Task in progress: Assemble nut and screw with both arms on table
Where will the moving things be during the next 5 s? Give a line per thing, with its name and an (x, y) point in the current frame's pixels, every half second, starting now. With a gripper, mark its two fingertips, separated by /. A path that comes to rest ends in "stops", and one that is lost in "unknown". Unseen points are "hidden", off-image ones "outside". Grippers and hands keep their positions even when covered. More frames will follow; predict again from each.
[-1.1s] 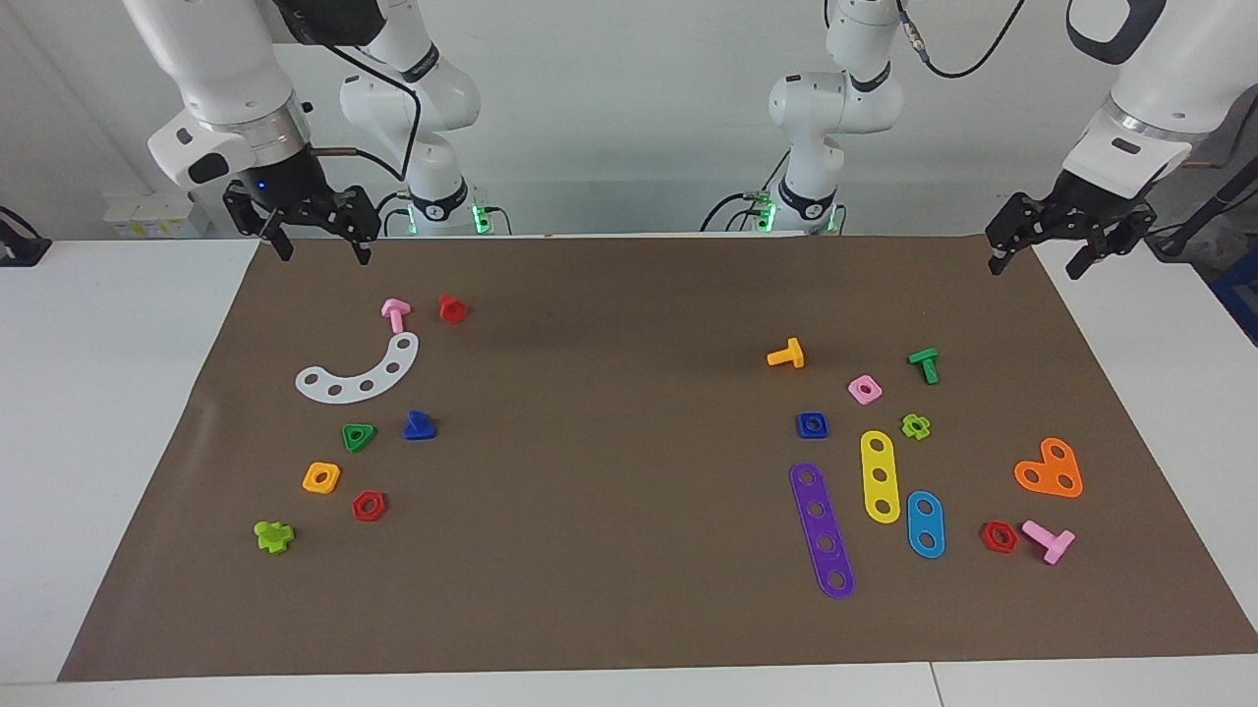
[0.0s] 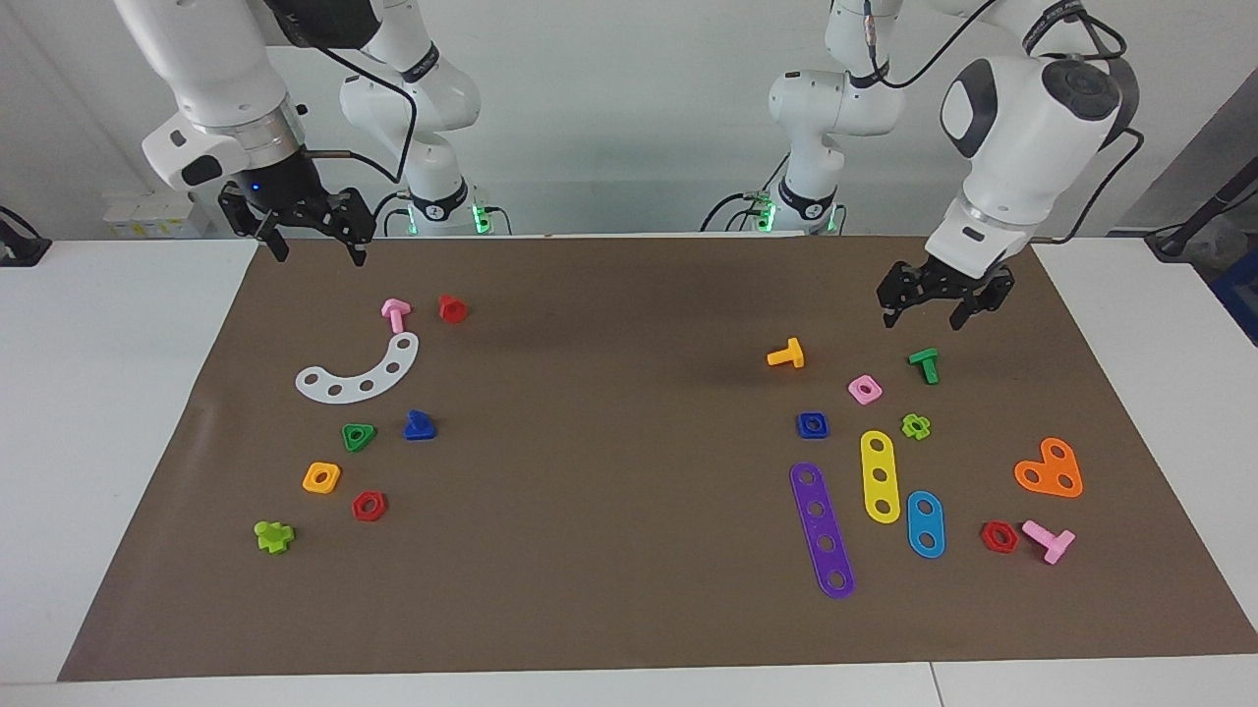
blue triangular-head screw: (419, 424) (419, 424) (419, 424) (419, 424) (419, 424) (419, 424) (434, 423) (458, 422) (549, 412) (619, 403) (635, 399)
blue square nut: (812, 424) (812, 424) (812, 424) (812, 424) (812, 424) (812, 424) (812, 424) (812, 424) (816, 421) (810, 417) (766, 409)
robot's left gripper: (893, 322)/(955, 323) (847, 378)/(901, 378) (813, 402)/(862, 400) (803, 419)/(850, 417) (800, 425)/(846, 423) (794, 428)/(837, 426) (796, 430)/(824, 430) (798, 431)/(823, 430) (804, 425)/(830, 425) (805, 421)/(832, 420) (755, 416)/(781, 413)
robot's right gripper: (286, 256)/(358, 261) (306, 309)/(374, 312) (340, 370)/(401, 372) (376, 419)/(430, 419) (396, 429)/(443, 427) (397, 428)/(439, 426) (413, 425)/(424, 424) (440, 425)/(452, 425) (545, 412)/(556, 414) (624, 402)/(635, 404) (607, 392)/(645, 399)

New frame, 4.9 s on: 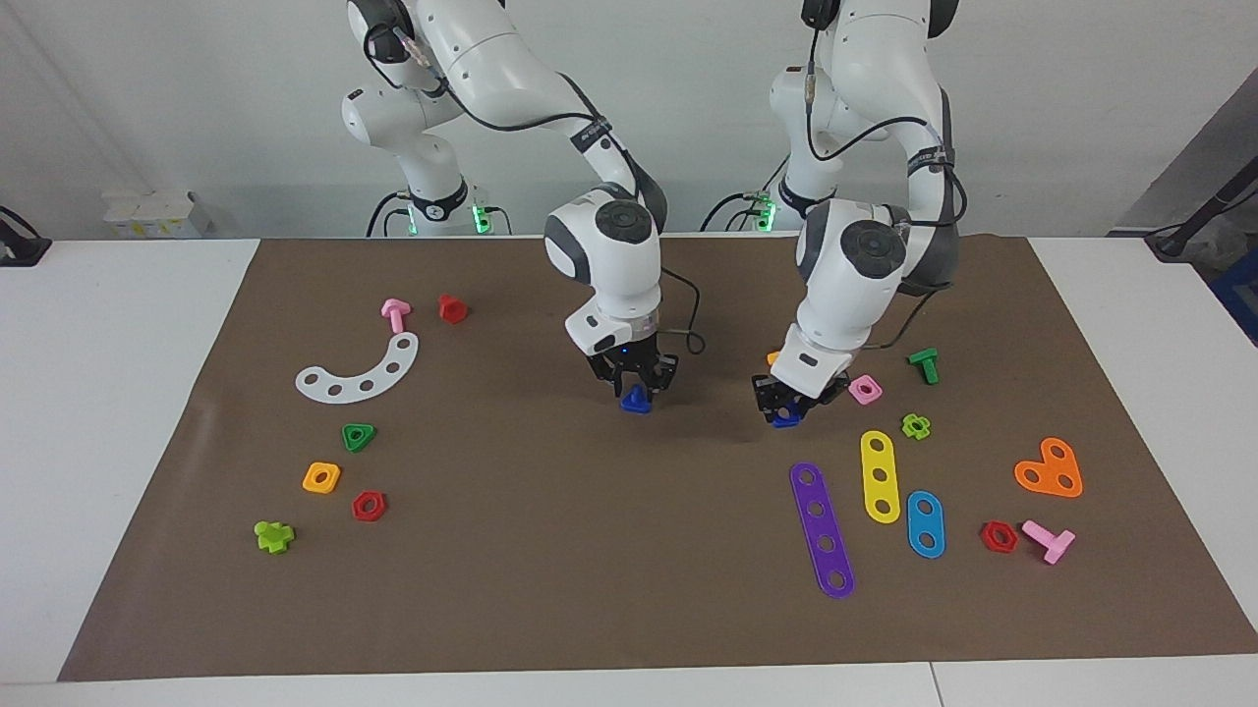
blue square nut: (784, 414) (706, 393) (648, 381) (635, 379) (636, 384) stops
robot's left gripper: (772, 419)/(798, 416) (695, 400)/(721, 395) (630, 387)/(655, 382) (620, 385)/(644, 380) (620, 387)/(645, 382) (627, 399)/(650, 394) (613, 395)/(660, 384) (718, 392)/(770, 373) (892, 351)/(950, 343) (967, 272)/(1034, 269) (980, 247)/(1049, 246)
robot's right gripper: (620, 395)/(647, 400) (495, 375)/(553, 386) (335, 332)/(399, 342) (298, 289)/(366, 300) (300, 275)/(370, 282) stops

